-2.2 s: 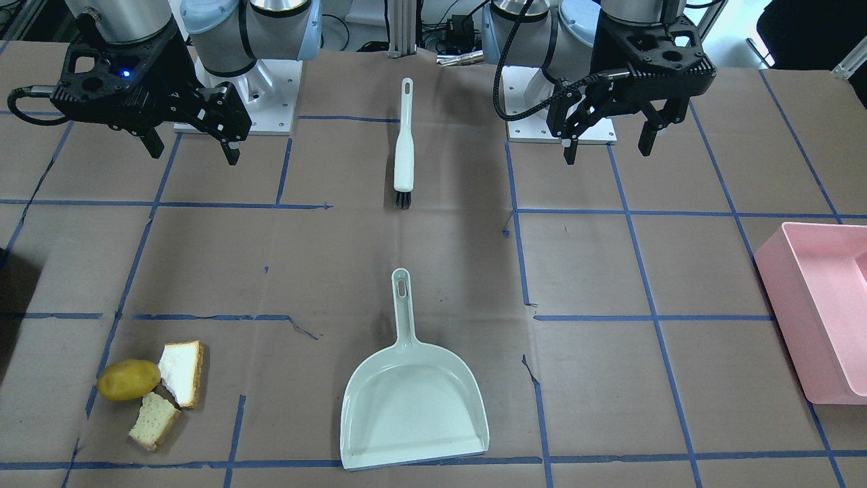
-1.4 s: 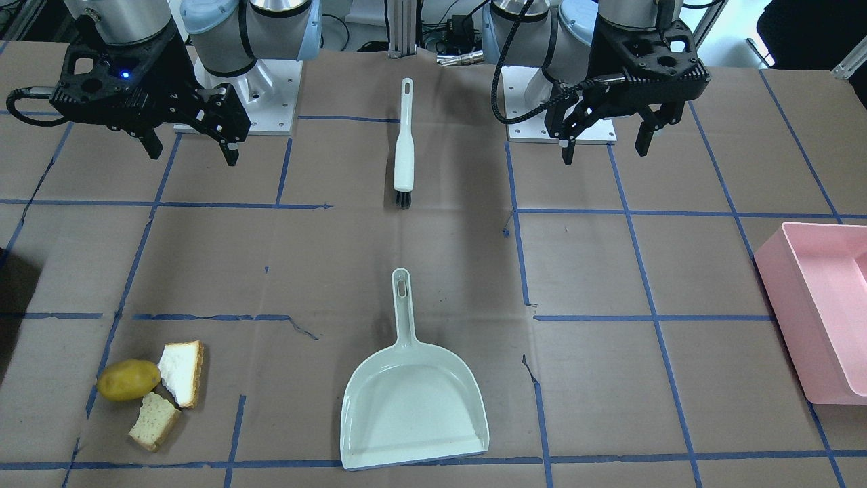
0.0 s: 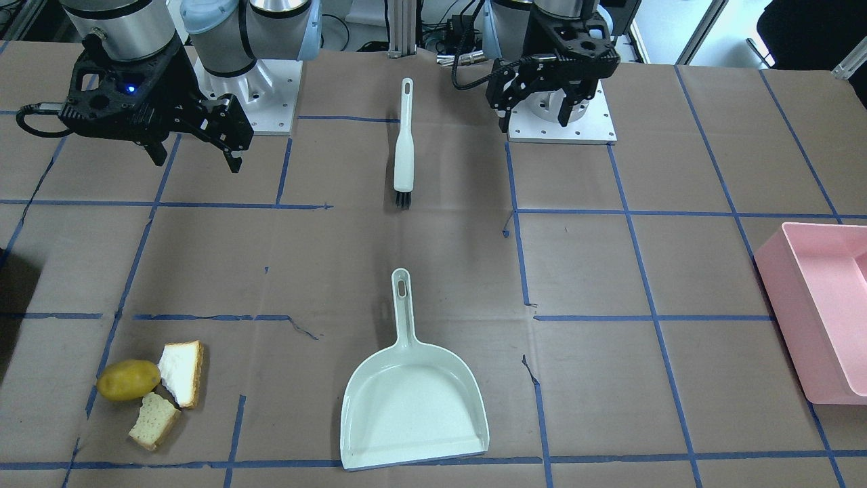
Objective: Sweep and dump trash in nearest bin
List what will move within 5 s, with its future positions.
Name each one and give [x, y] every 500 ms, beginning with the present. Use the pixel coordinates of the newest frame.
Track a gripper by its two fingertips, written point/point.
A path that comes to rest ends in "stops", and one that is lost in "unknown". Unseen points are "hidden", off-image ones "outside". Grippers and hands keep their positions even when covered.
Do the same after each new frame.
robot's left gripper: [560, 126]/[506, 132] [509, 121]/[457, 123] [472, 108]/[423, 109] [450, 109]/[404, 110] [431, 117]/[388, 119] [427, 112]/[388, 113] [421, 113]/[385, 114] [421, 115]/[388, 115] [414, 114]/[390, 114] [403, 110]/[391, 110] [398, 98]/[386, 96]

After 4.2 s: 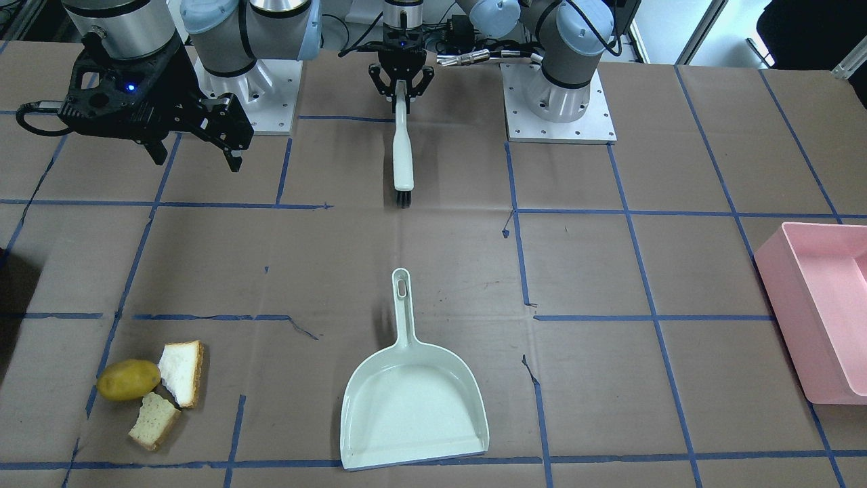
white hand brush: [402, 145] [408, 136] [413, 128] [436, 126] [477, 133] [513, 149] [550, 165] [564, 171] stops
robot's left gripper: [409, 113]/[392, 113] [400, 108]/[388, 107] [403, 92]/[391, 91] [440, 88]/[426, 88] [474, 85]/[459, 86] [539, 105]/[523, 108] [553, 108]/[537, 111] [548, 112]/[532, 112] [546, 112]/[530, 112] [555, 113]/[538, 114] [556, 112]/[539, 113]
robot's right gripper: [235, 168]/[166, 161] [235, 168]/[166, 162] [236, 168]/[167, 162] [237, 168]/[168, 162] [243, 175]/[174, 171] [270, 193]/[201, 195] [325, 225]/[258, 233] [393, 264]/[331, 271] [417, 293]/[362, 296] [423, 311]/[370, 312] [428, 316]/[377, 314]

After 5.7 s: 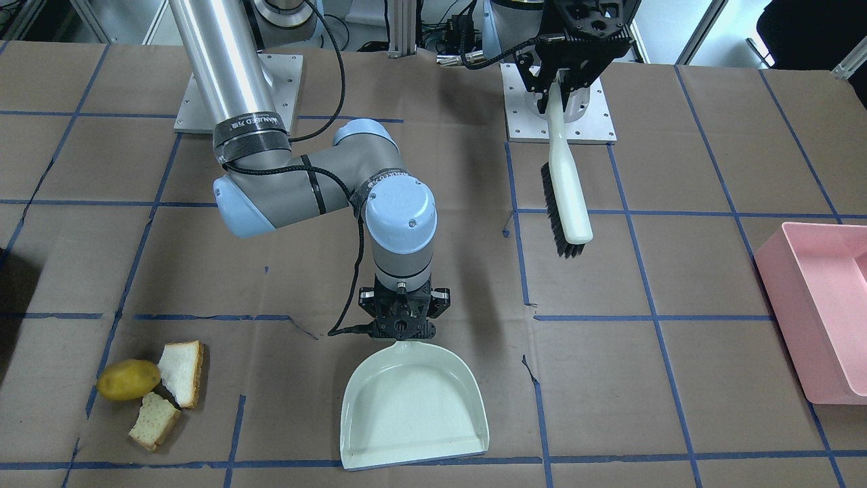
white hand brush: [564, 171] [563, 171] [562, 171] [563, 171] [563, 172] [526, 202] [480, 239] [396, 289] [294, 344] [229, 374] [212, 369]
pale green dustpan: [413, 384] [389, 370] [364, 355] [298, 346] [188, 341] [110, 338] [39, 335] [14, 346] [20, 362] [26, 369] [32, 371]
robot's left gripper: [558, 111]/[541, 112] [558, 109]/[541, 110] [555, 111]/[539, 112] [554, 112]/[538, 114] [553, 113]/[537, 115] [533, 124]/[518, 125] [493, 172]/[477, 173] [403, 219]/[386, 219] [307, 281]/[290, 281] [250, 316]/[234, 316] [241, 318]/[226, 318]
robot's right gripper: [422, 321]/[391, 321] [415, 318]/[396, 317] [391, 276]/[370, 277] [295, 262]/[272, 267] [152, 257]/[127, 269] outside outside outside outside outside outside

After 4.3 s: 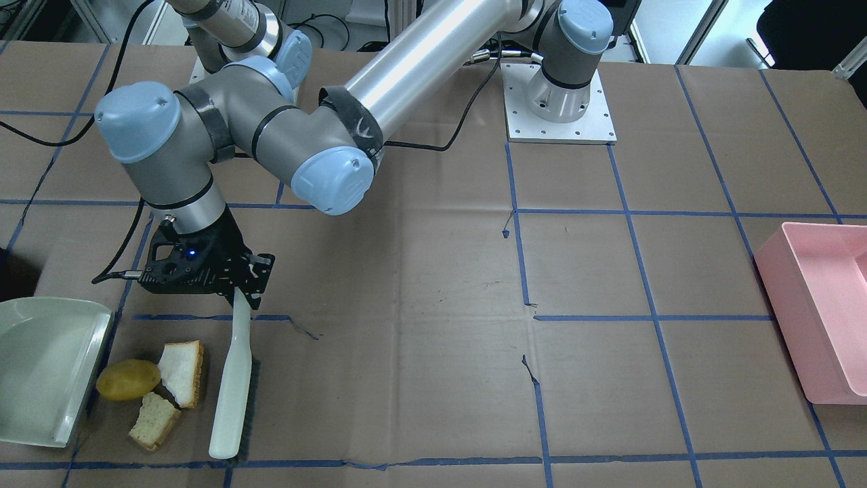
white hand brush: [236, 375] [218, 371] [201, 366] [177, 359] [132, 346] [99, 335] [88, 330] [127, 350] [167, 370] [154, 356] [137, 340]
yellow potato: [129, 380] [128, 379] [127, 378] [116, 376] [73, 371] [52, 363] [52, 355] [63, 354] [74, 354] [71, 354] [66, 355]
larger white bread slice: [182, 373] [178, 369] [175, 366] [165, 363] [135, 360] [121, 358] [120, 355] [122, 355] [124, 355] [119, 353] [114, 350]
smaller bread piece: [154, 422] [152, 422] [150, 422] [140, 421] [107, 421] [97, 422] [105, 424] stops
robot's left gripper: [259, 307]/[243, 307] [246, 322]/[230, 322] [231, 311]/[217, 310] [210, 297]/[196, 295] [165, 289]/[150, 286] [131, 270]/[115, 265] [136, 259]/[120, 255] [184, 275]/[168, 273] [199, 306]/[184, 305] [195, 300]/[180, 299] [168, 278]/[152, 277]

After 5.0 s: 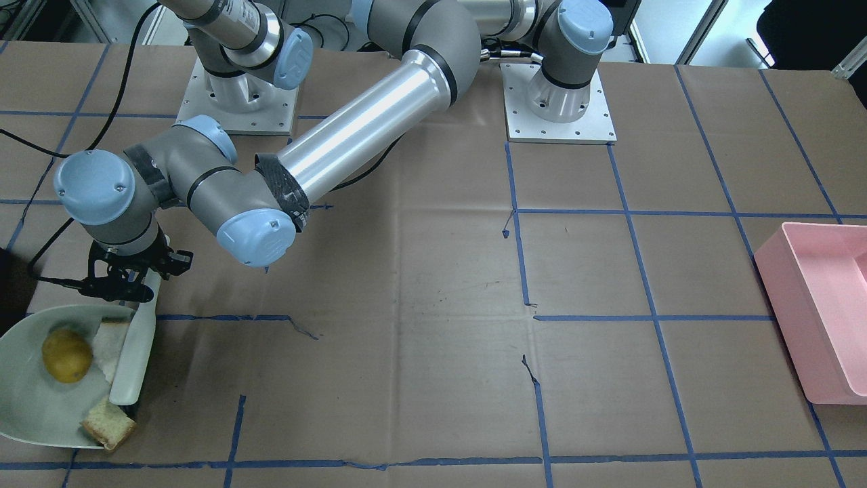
white hand brush: [137, 340] [123, 327] [109, 314] [116, 312] [151, 317] [234, 287] [318, 257] [378, 209] [398, 202] [406, 209] [406, 207]
pale green dustpan: [39, 374] [45, 377] [50, 380] [53, 379] [54, 374] [60, 362] [67, 350] [59, 329] [34, 282] [5, 227] hidden
yellow potato: [66, 355] [57, 361] [48, 366] [52, 365] [67, 358] [73, 345] [79, 332] [63, 315] hidden hidden hidden
larger white bread slice: [114, 350] [106, 348] [99, 346] [101, 345] [112, 343] [118, 331] [125, 319] [119, 299] hidden hidden hidden
smaller bread piece: [108, 423] [100, 423] [92, 423] [90, 422] [93, 419] [98, 407] [104, 395] [93, 375] hidden hidden hidden
robot's left gripper: [168, 278]/[152, 277] [131, 271]/[115, 268] [128, 250]/[111, 246] [156, 238]/[139, 235] [184, 255]/[167, 252] [247, 245]/[231, 243] [328, 193]/[313, 192] [386, 151]/[373, 151] [412, 141]/[400, 141] [416, 162]/[404, 161] [406, 162]/[394, 162]

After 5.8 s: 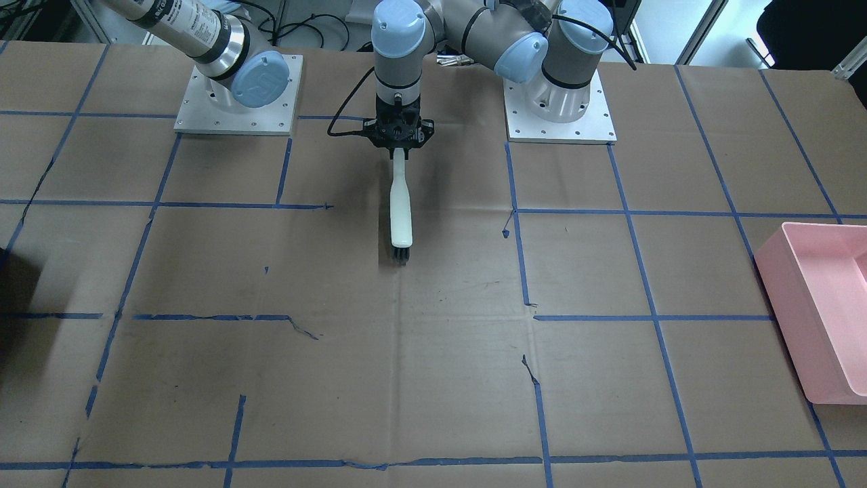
robot's left gripper: [405, 157]/[393, 157] [408, 157]/[396, 157] [411, 158]/[396, 158] [426, 161]/[392, 162] [424, 155]/[380, 151] [468, 152]/[415, 144] [558, 124]/[496, 122] [630, 118]/[564, 115] [641, 132]/[575, 127] [656, 160]/[588, 157] [657, 181]/[589, 179]

